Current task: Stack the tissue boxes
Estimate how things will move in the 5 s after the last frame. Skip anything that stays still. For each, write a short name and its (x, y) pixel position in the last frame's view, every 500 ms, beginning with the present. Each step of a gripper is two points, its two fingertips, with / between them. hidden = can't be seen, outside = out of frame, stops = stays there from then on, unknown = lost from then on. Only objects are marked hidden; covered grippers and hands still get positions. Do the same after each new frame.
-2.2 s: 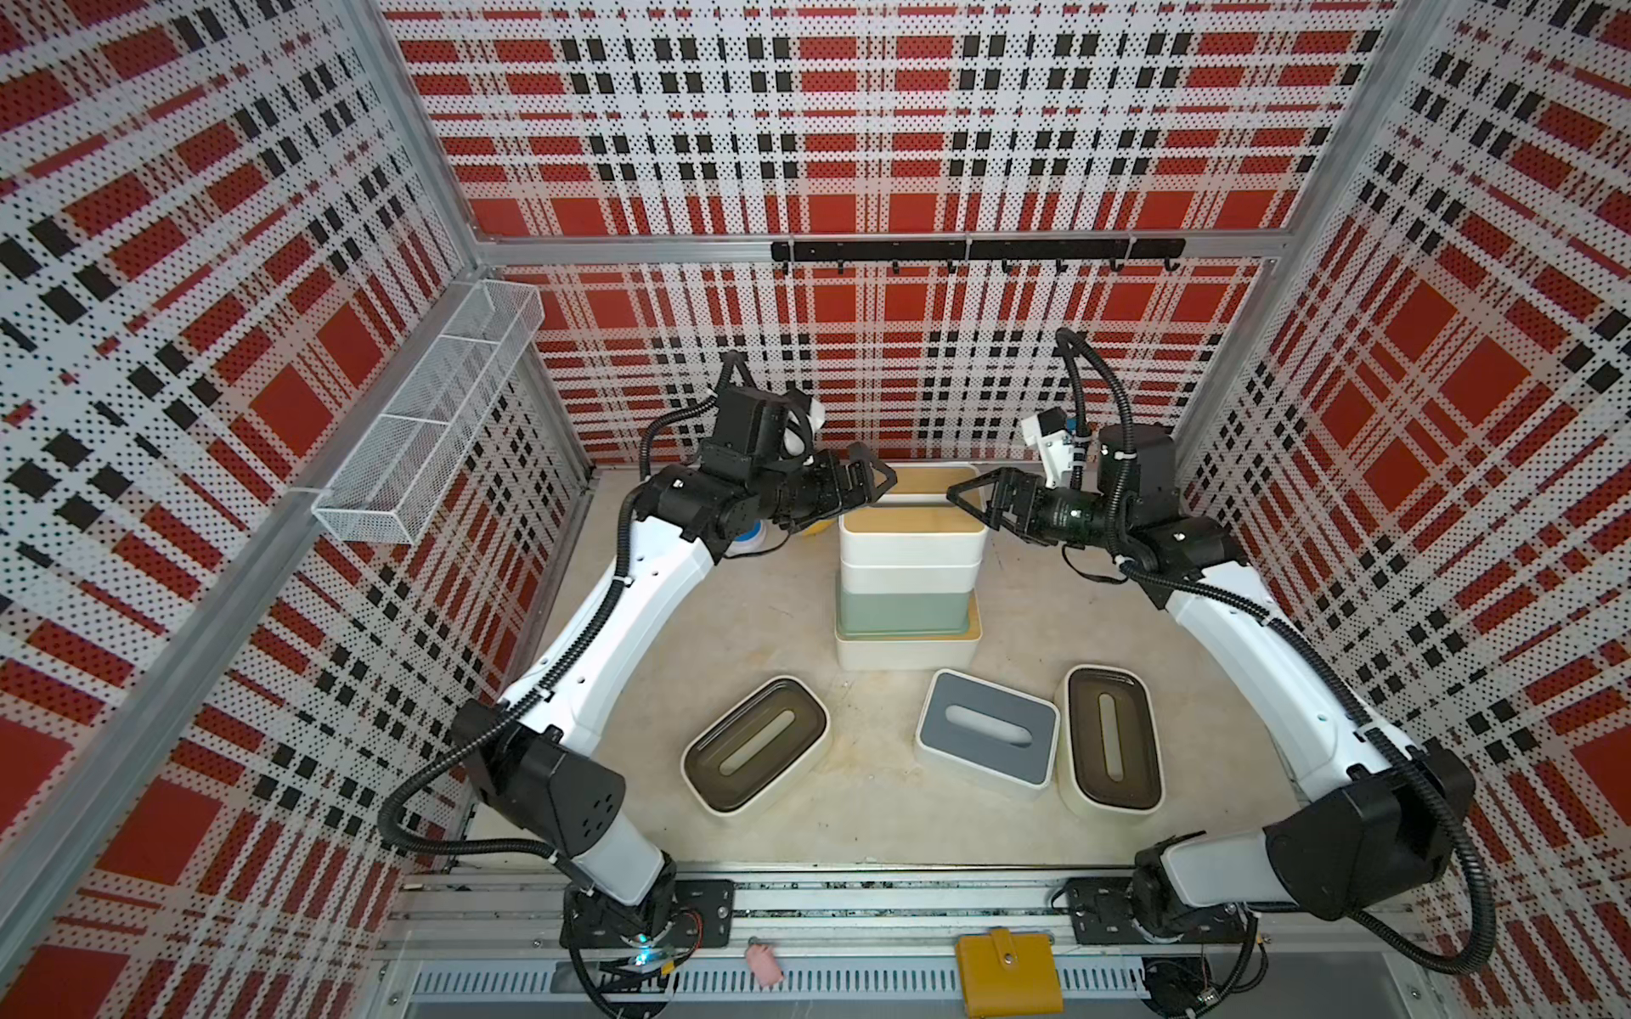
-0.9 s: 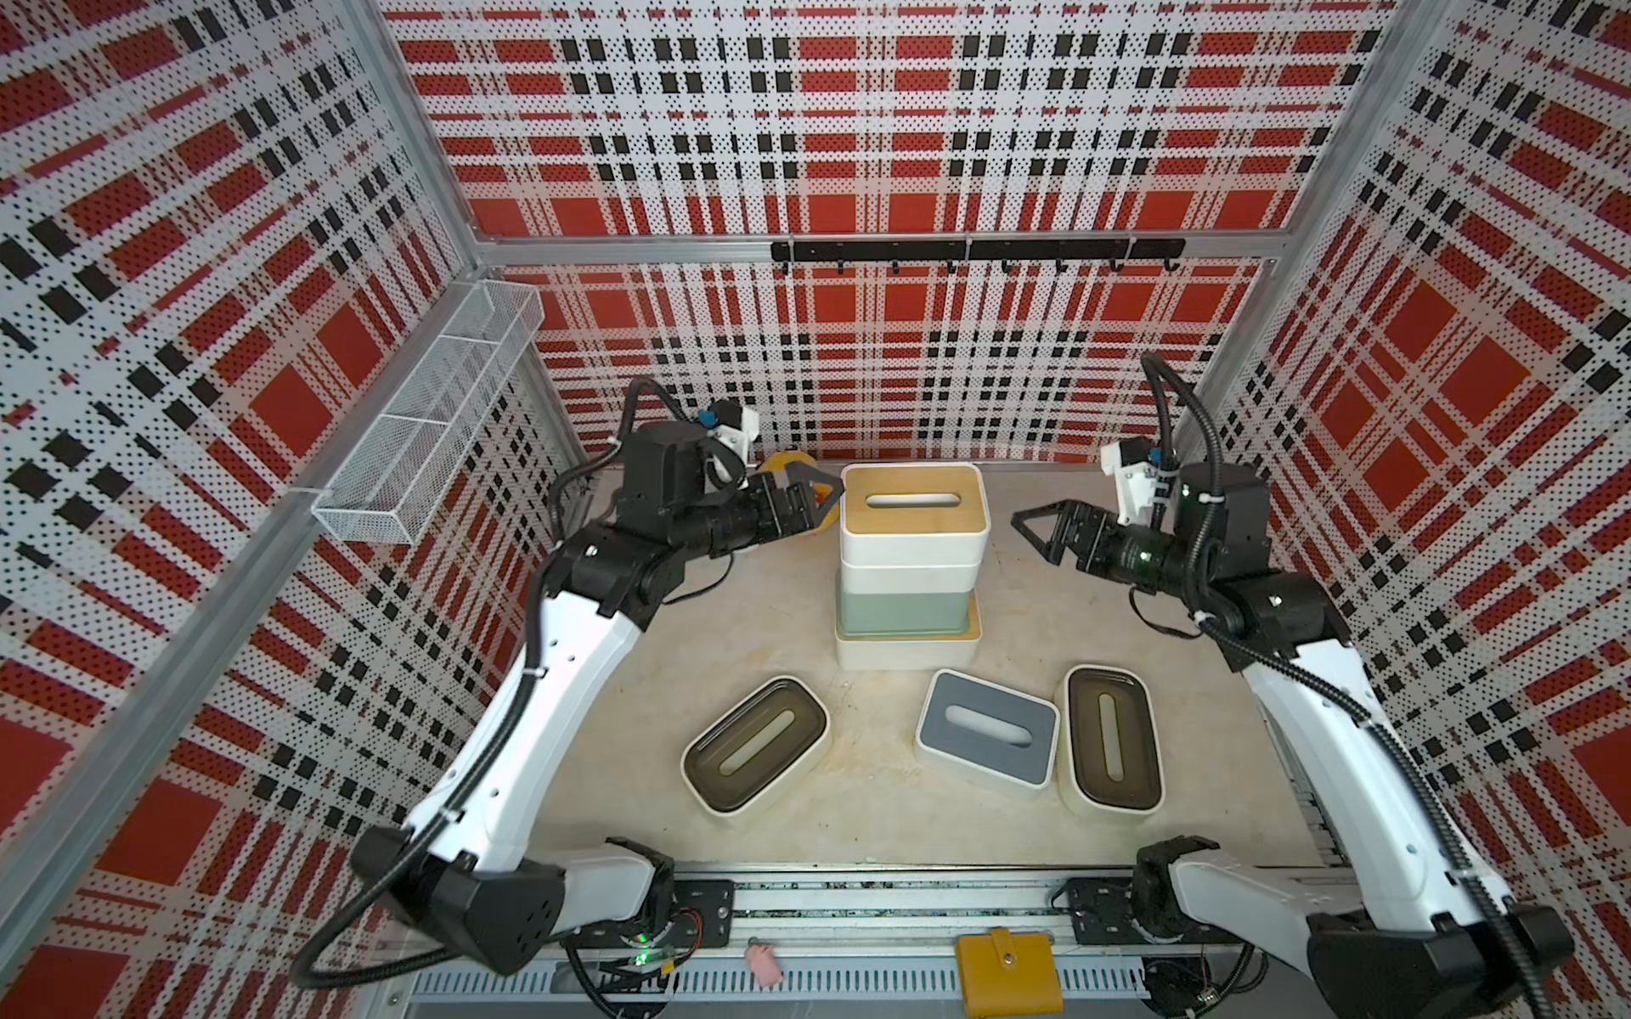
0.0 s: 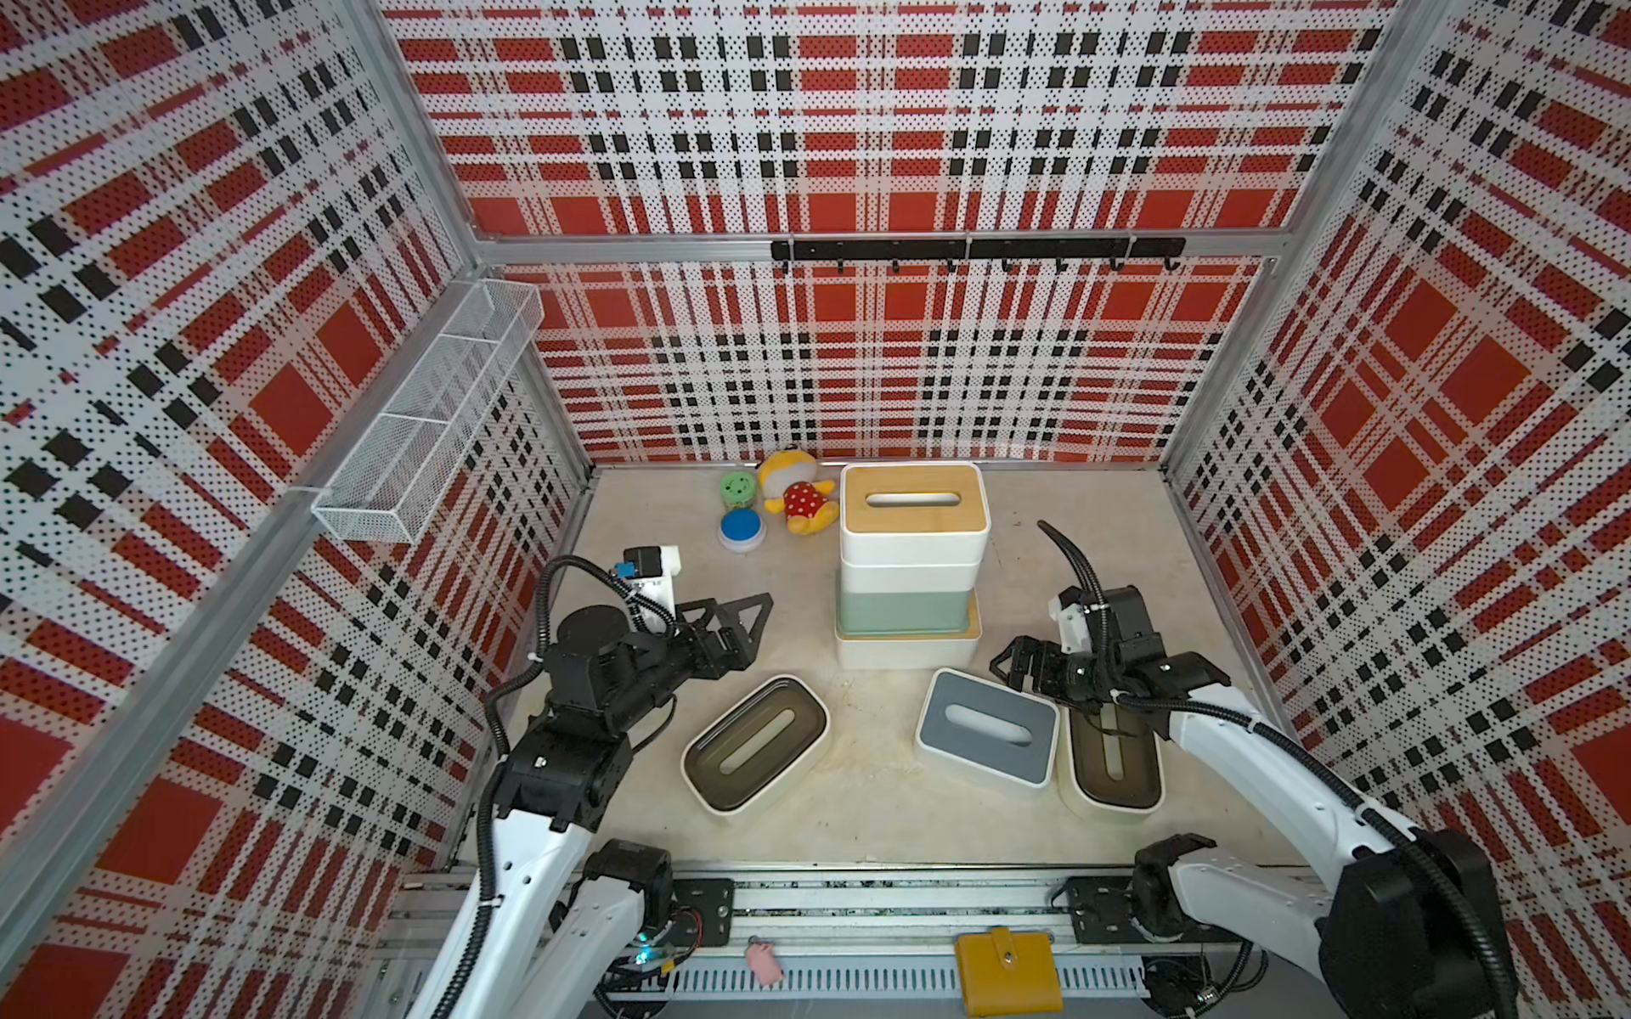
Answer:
white tissue box with grey lid: (986, 729) (984, 730) (972, 736) (954, 744) (946, 740) (948, 740) (924, 714) (907, 698) stops
robot's left gripper: (715, 602)/(769, 600) (716, 627)/(769, 627) (718, 634)/(770, 636) (718, 637)/(769, 638) (718, 637)/(770, 637) (721, 640)/(772, 638) (721, 650)/(765, 625) (790, 644)/(832, 636) (814, 675)/(856, 671) (828, 681)/(860, 674) (836, 679)/(869, 669)
robot's right gripper: (991, 667)/(1043, 685) (989, 672)/(1040, 690) (973, 696)/(1024, 706) (965, 735)/(1007, 731) (964, 755)/(1000, 746) (968, 758)/(998, 747) (950, 726)/(977, 711) (934, 709)/(957, 686) stops

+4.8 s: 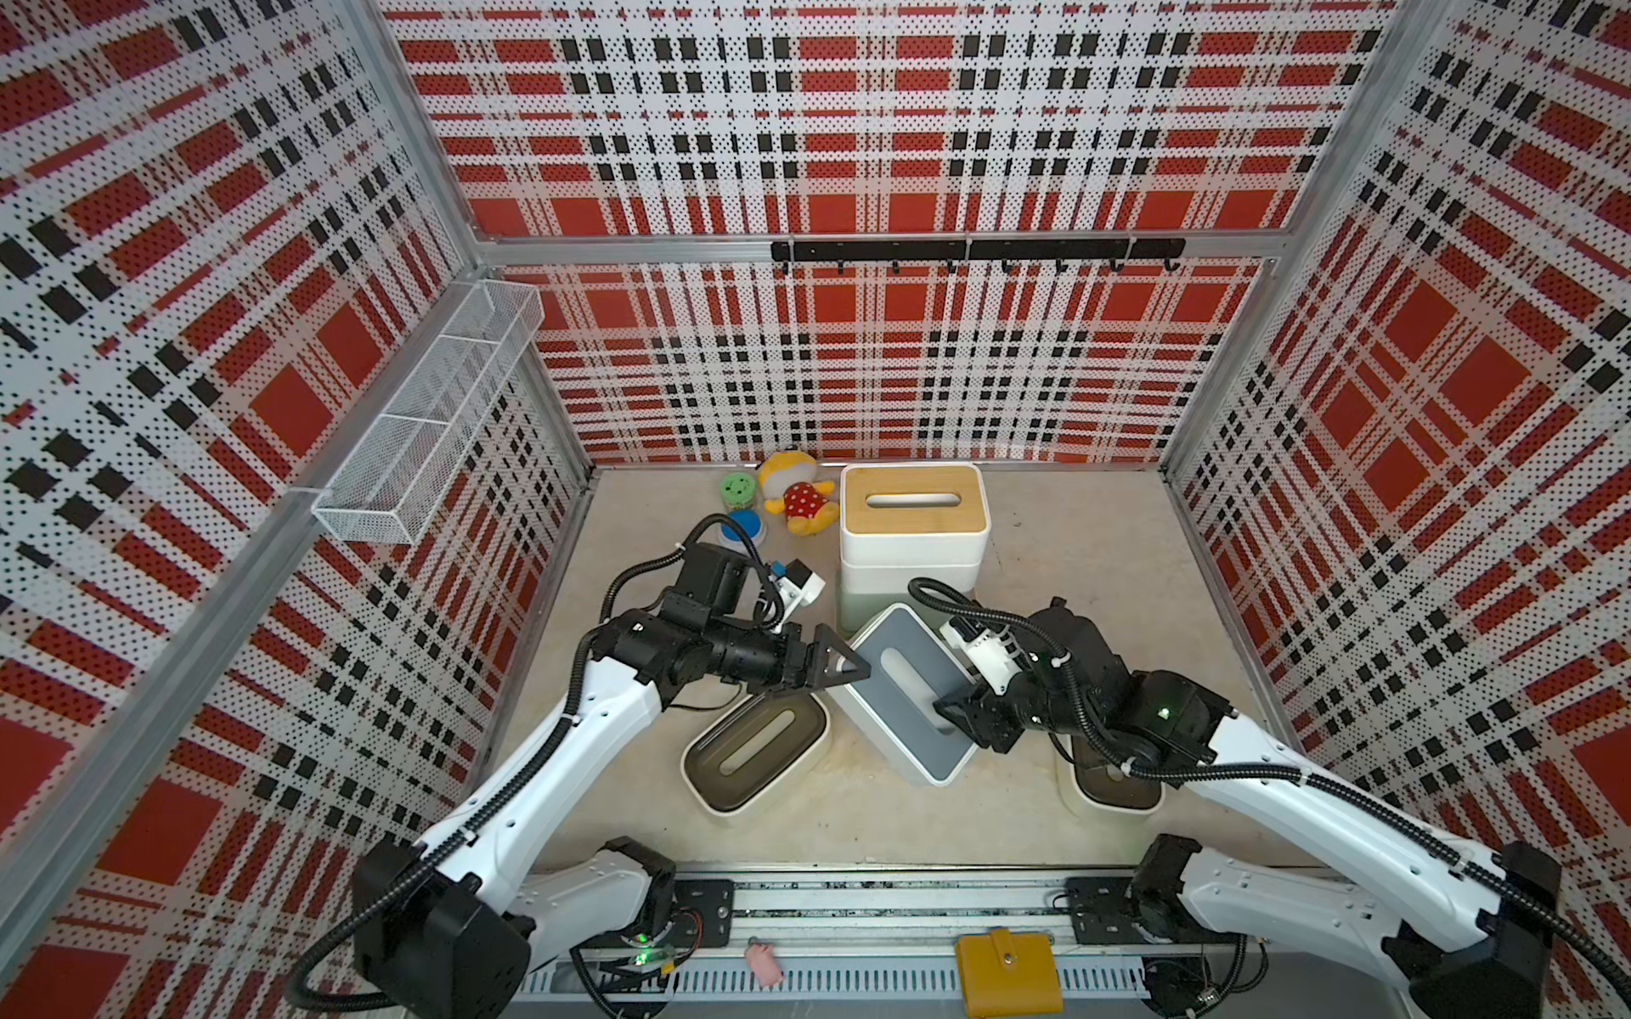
white tissue box with grey lid: (905, 695) (905, 695) (902, 698) (906, 692) (913, 682) (919, 616) (924, 535) (929, 454) (920, 447) (921, 464) (922, 467)
robot's left gripper: (833, 682)/(869, 673) (840, 682)/(866, 673) (839, 685)/(862, 675) (839, 678)/(861, 668) (844, 676)/(866, 665) (852, 600)/(869, 590) (836, 489)/(847, 464) (855, 471)/(865, 439) (857, 488)/(868, 451) (861, 498)/(873, 460) (862, 501)/(874, 463)
robot's right gripper: (935, 707)/(958, 682) (935, 708)/(957, 683) (933, 709)/(955, 684) (931, 694)/(959, 665) (927, 679)/(965, 638) (995, 563)/(1063, 522) (1073, 461)/(1127, 476) (1075, 476)/(1112, 494) (1067, 488)/(1102, 505) (1061, 494)/(1096, 512) (1057, 499)/(1092, 517)

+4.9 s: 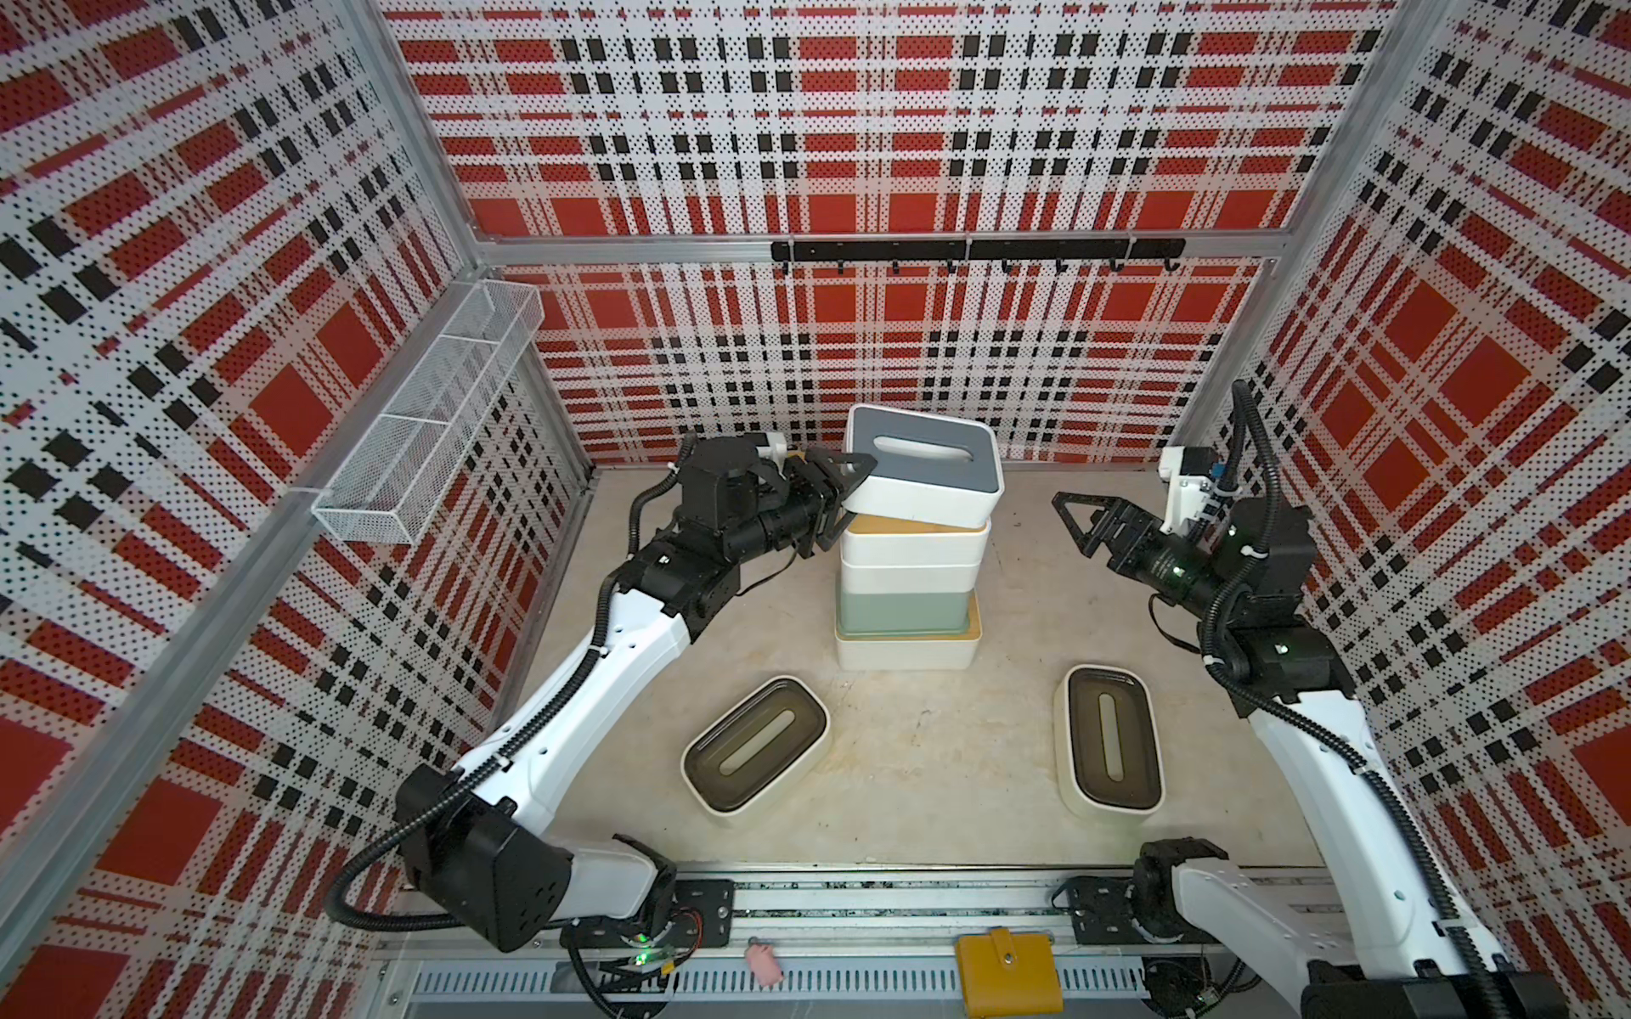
white tissue box with grey lid: (922, 466) (922, 471) (905, 469) (891, 470) stops
robot's left gripper: (862, 500)/(873, 462) (861, 503)/(873, 465) (842, 502)/(852, 463) (830, 506)/(839, 465) (828, 519)/(838, 474) (826, 524)/(842, 468) (824, 526)/(842, 469) (798, 524)/(817, 468) (742, 491)/(766, 444) (786, 470)/(827, 428) (805, 468)/(849, 430)
robot's right gripper: (1058, 497)/(1093, 515) (1054, 504)/(1089, 522) (1053, 504)/(1087, 522) (1052, 504)/(1085, 523) (1052, 504)/(1084, 523) (1051, 503)/(1083, 522) (1051, 502)/(1083, 520) (1045, 503)/(1076, 522) (1012, 480)/(1041, 494) (972, 450)/(999, 465) (949, 452)/(975, 467)

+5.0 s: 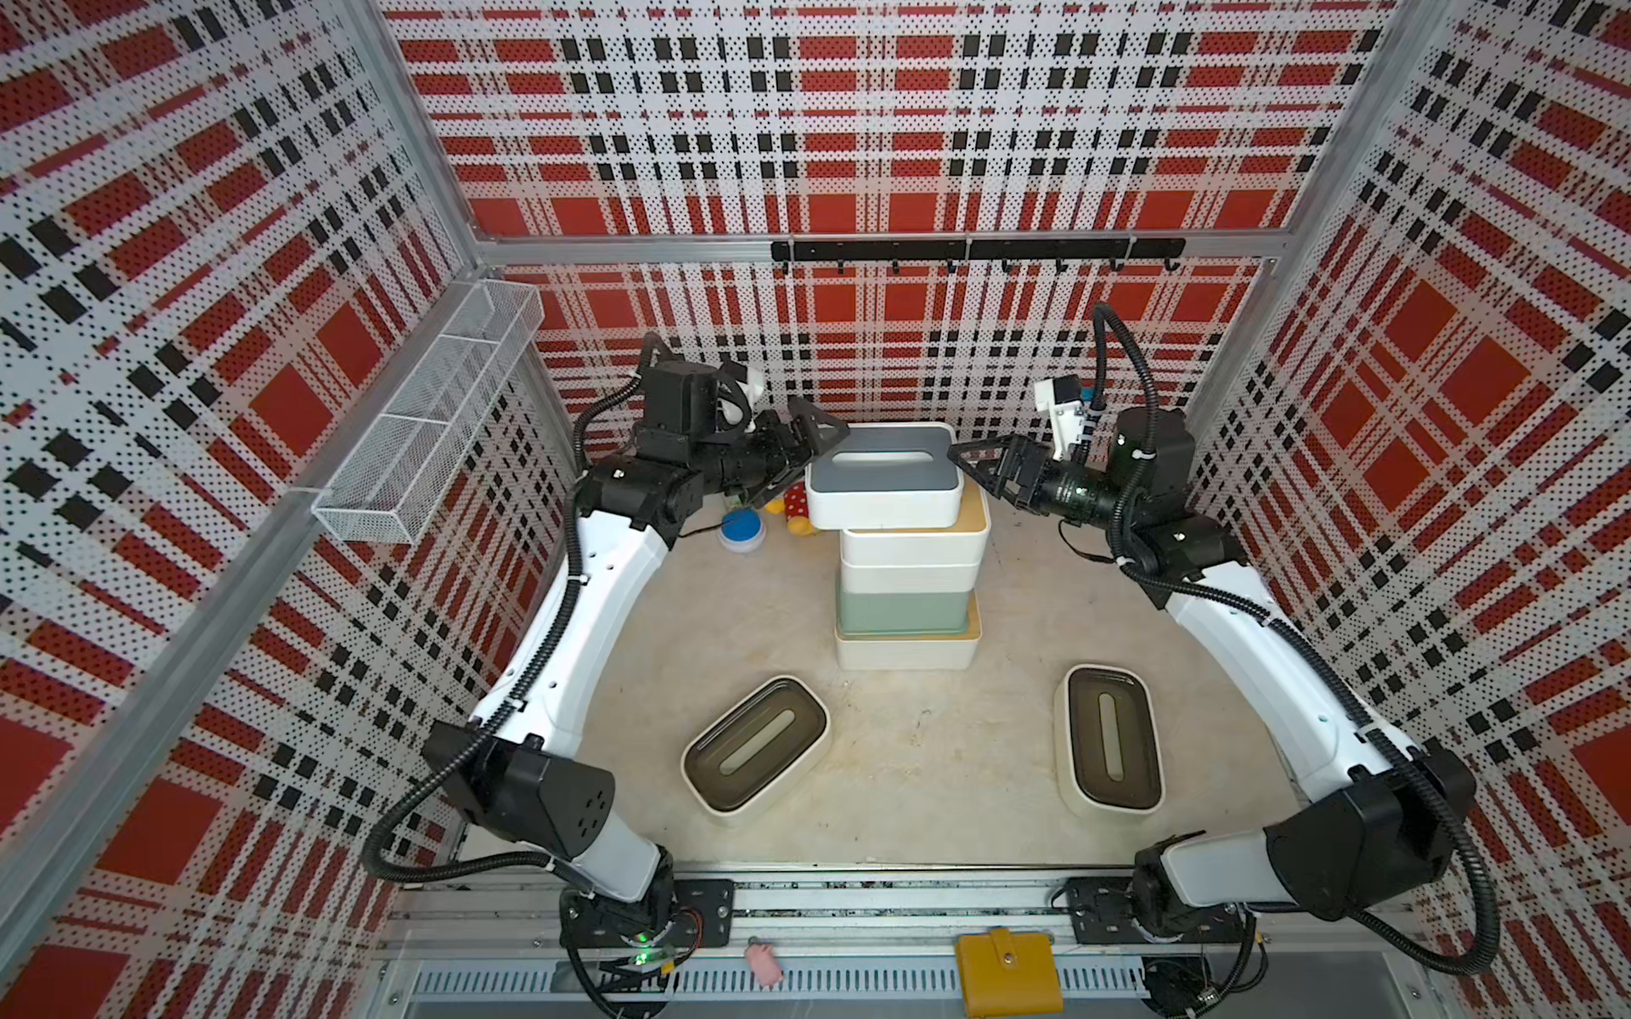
white tissue box with grey lid: (884, 476) (895, 476) (907, 479) stops
robot's left gripper: (805, 468)/(849, 430) (821, 466)/(866, 430) (832, 465)/(879, 432) (840, 468)/(887, 435) (841, 468)/(888, 436) (841, 469)/(889, 436) (842, 473)/(889, 440) (836, 470)/(882, 437) (722, 519)/(776, 491) (710, 706)/(776, 681) (699, 722)/(769, 704)
robot's right gripper: (949, 452)/(975, 467) (944, 454)/(969, 469) (953, 459)/(980, 474) (957, 460)/(987, 475) (959, 462)/(988, 478) (959, 463)/(989, 479) (959, 464)/(989, 480) (960, 467)/(992, 483) (985, 468)/(1022, 480) (993, 505)/(1031, 515) (1008, 543)/(1047, 549)

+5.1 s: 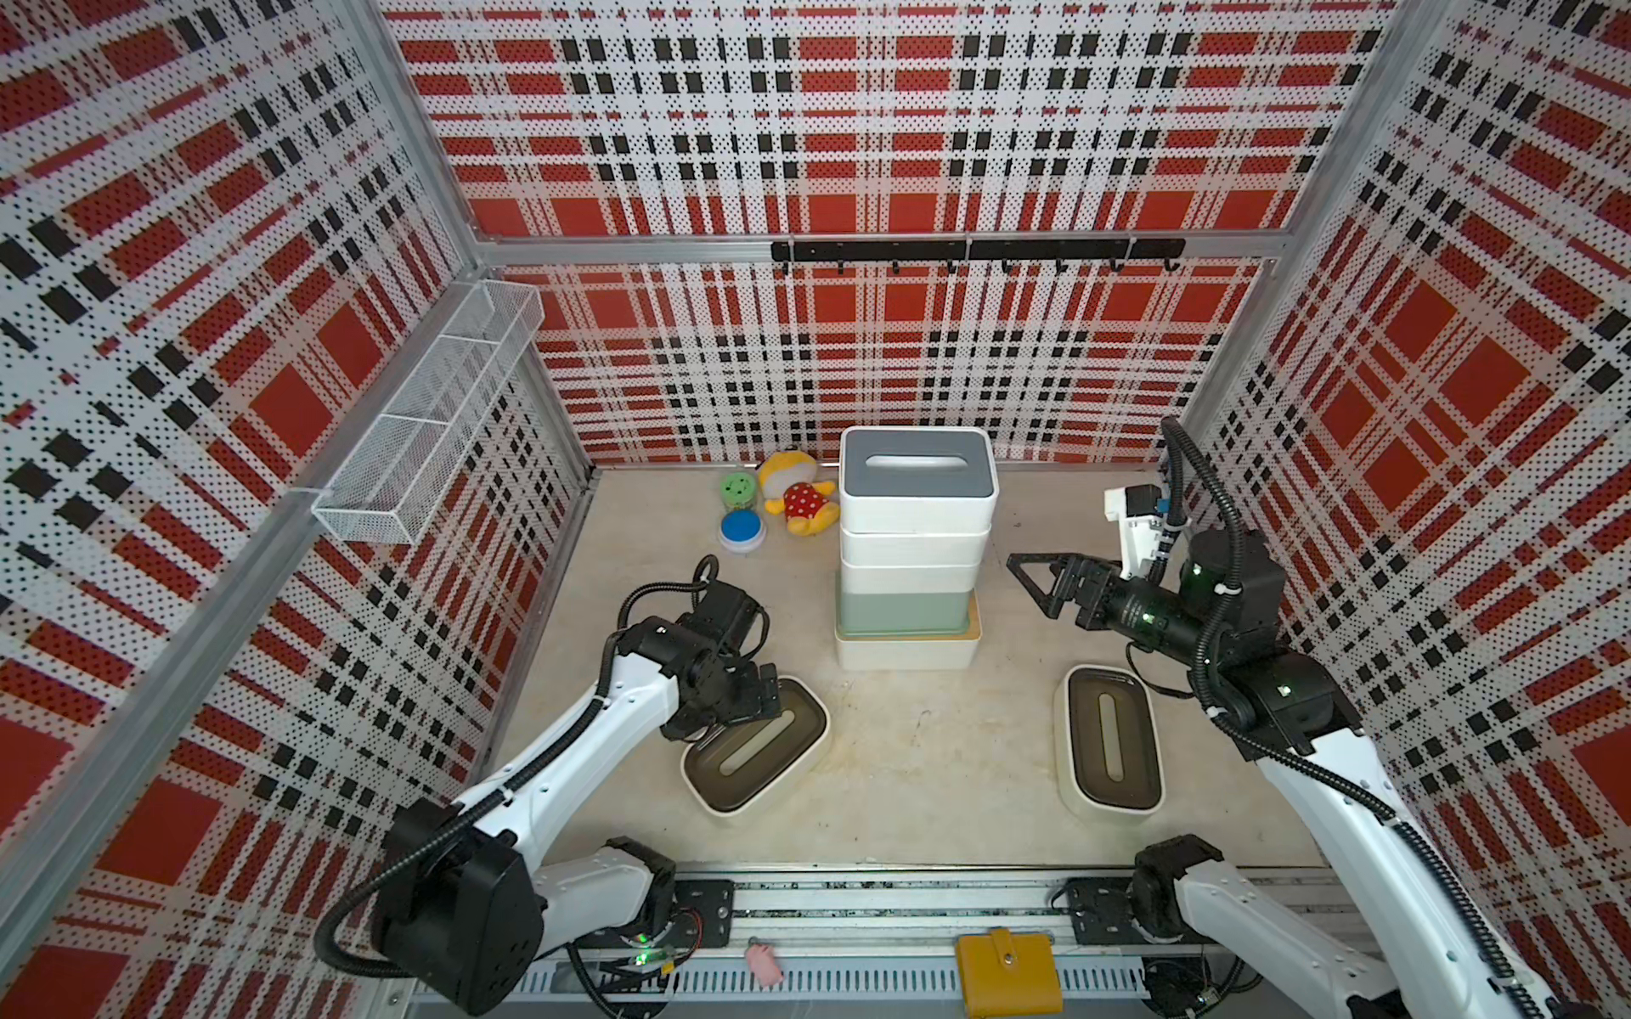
cream tissue box with dark brown lid: (757, 744) (755, 740) (753, 736) (752, 730) (753, 720) (754, 710) (757, 706) stops
robot's left gripper: (702, 723)/(772, 707) (703, 728)/(773, 716) (714, 722)/(784, 722) (689, 703)/(756, 692) (677, 695)/(739, 667) (687, 737)/(748, 708) (707, 739)/(766, 712) (702, 735)/(756, 719) (714, 732)/(763, 721) (719, 733)/(763, 723) (723, 720)/(765, 711)
robot's right gripper: (1010, 559)/(1050, 565) (1009, 580)/(1049, 588) (1005, 585)/(1044, 592) (1003, 586)/(1042, 594) (1003, 583)/(1040, 592) (997, 584)/(1031, 593) (995, 587)/(1025, 598) (993, 601)/(1023, 611) (989, 607)/(1018, 618) stops

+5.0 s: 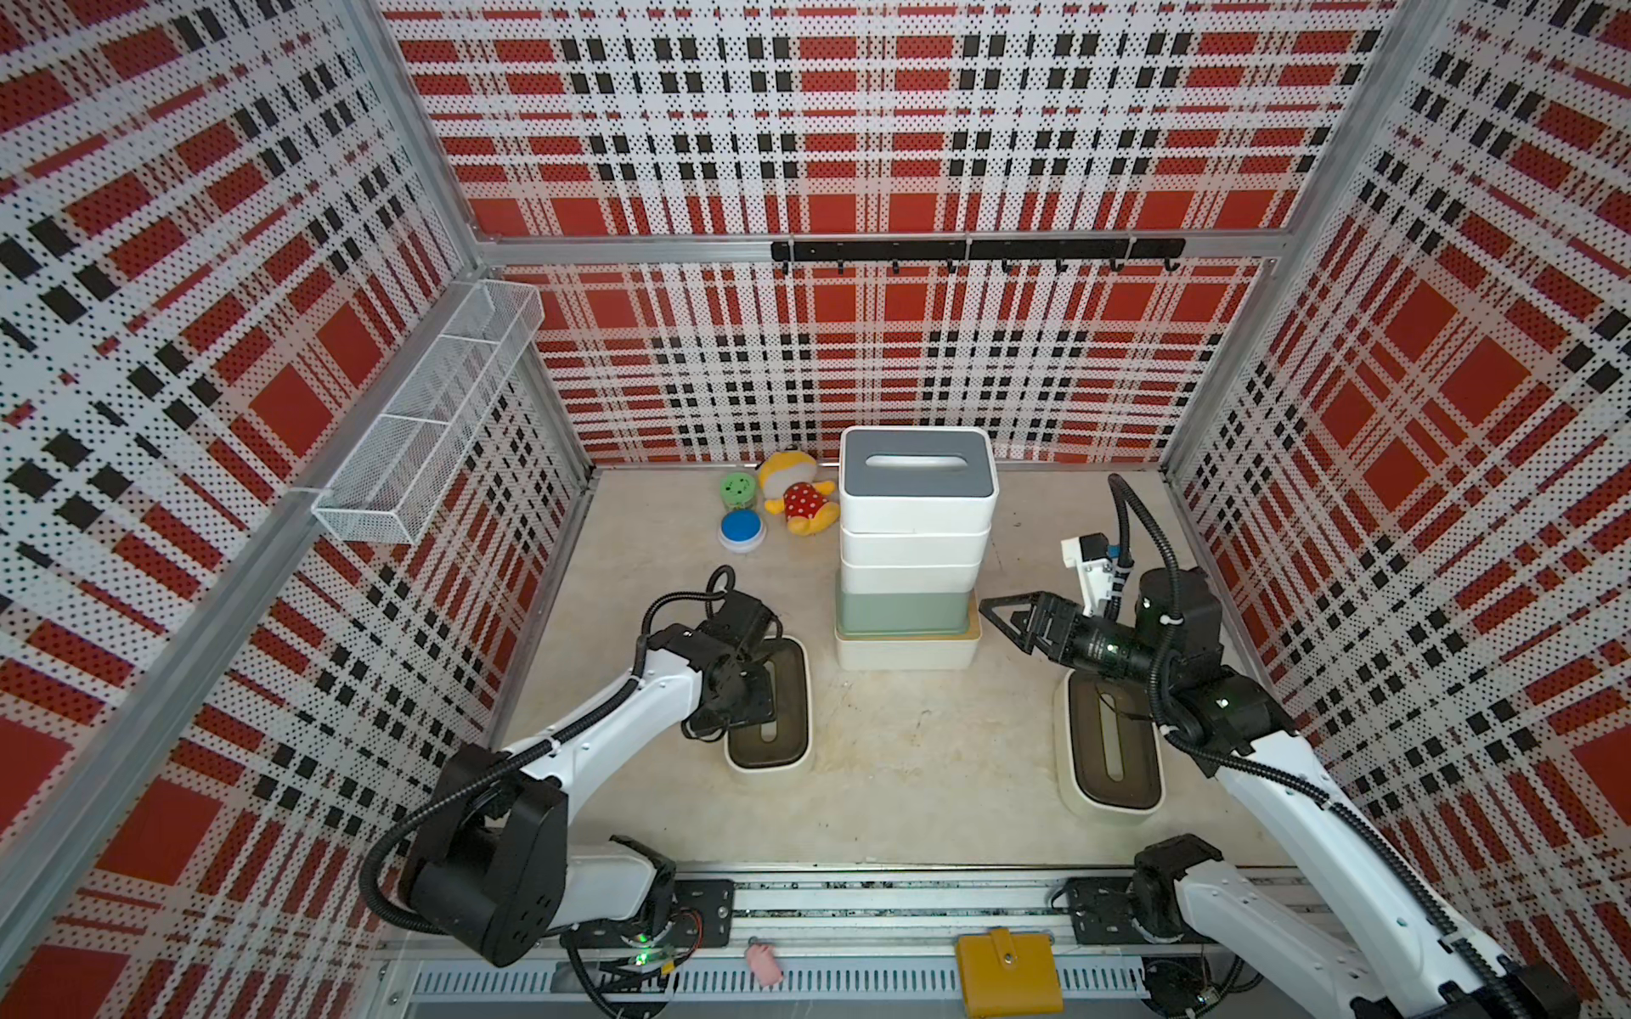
cream tissue box with dark brown lid: (770, 706) (768, 704) (770, 694) (775, 683) (808, 683) (866, 701) (879, 704) stops
robot's left gripper: (723, 720)/(765, 711) (725, 737)/(765, 729) (730, 738)/(765, 731) (734, 712)/(771, 706) (765, 690)/(801, 700) (821, 694)/(854, 715) (841, 694)/(873, 719) (840, 691)/(873, 717) (842, 688)/(874, 715) (838, 684)/(873, 712) (834, 674)/(876, 705)
robot's right gripper: (981, 606)/(1011, 618) (981, 605)/(1010, 618) (981, 605)/(1010, 618) (979, 605)/(1009, 616) (976, 610)/(1003, 620) (956, 637)/(980, 645) (930, 658)/(954, 664) stops

